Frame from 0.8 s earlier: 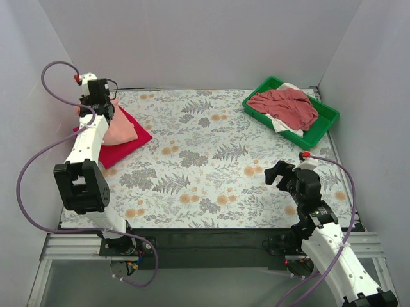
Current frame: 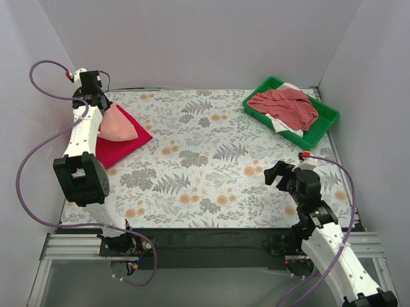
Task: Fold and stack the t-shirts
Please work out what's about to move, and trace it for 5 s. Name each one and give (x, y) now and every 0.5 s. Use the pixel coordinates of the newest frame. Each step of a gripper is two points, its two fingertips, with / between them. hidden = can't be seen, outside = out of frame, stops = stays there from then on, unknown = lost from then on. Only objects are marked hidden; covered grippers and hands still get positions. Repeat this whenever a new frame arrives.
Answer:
folded salmon pink t-shirt: (114, 123) (124, 96) (127, 115) (126, 120) (118, 125) (113, 128) stops
robot's left gripper: (100, 109)/(102, 107) (110, 82)/(112, 81) (115, 99)/(117, 98) (112, 108)/(114, 107) (105, 123)/(107, 122) (87, 135)/(104, 123) (96, 125)/(112, 109) (100, 140)/(115, 126) (96, 130)/(109, 113) (153, 150)/(172, 138) unknown

